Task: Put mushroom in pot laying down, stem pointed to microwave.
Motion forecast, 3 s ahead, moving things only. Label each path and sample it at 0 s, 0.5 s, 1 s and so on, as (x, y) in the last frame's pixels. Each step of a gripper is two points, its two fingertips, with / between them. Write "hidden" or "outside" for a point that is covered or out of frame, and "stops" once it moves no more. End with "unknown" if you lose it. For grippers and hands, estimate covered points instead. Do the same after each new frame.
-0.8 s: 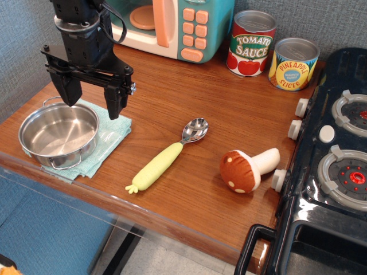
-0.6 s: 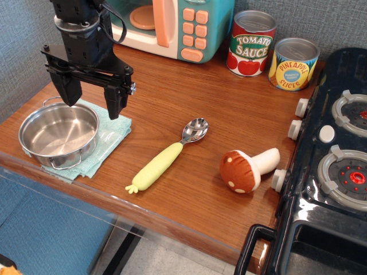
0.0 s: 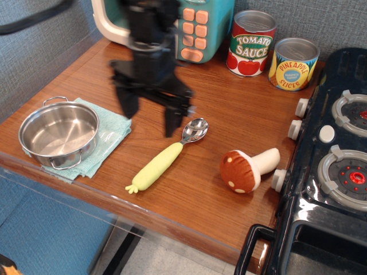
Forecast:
brown and white plush mushroom: (248, 170) (246, 168) (238, 158) (230, 147) (162, 136) (80, 125) (31, 119)
black robot gripper: (130, 117)/(169, 136) (201, 132)/(238, 158) (202, 135)/(233, 156) (203, 139)/(228, 153) (136, 134)/(162, 145) (51, 127)/(80, 135) (1, 123)/(32, 128)

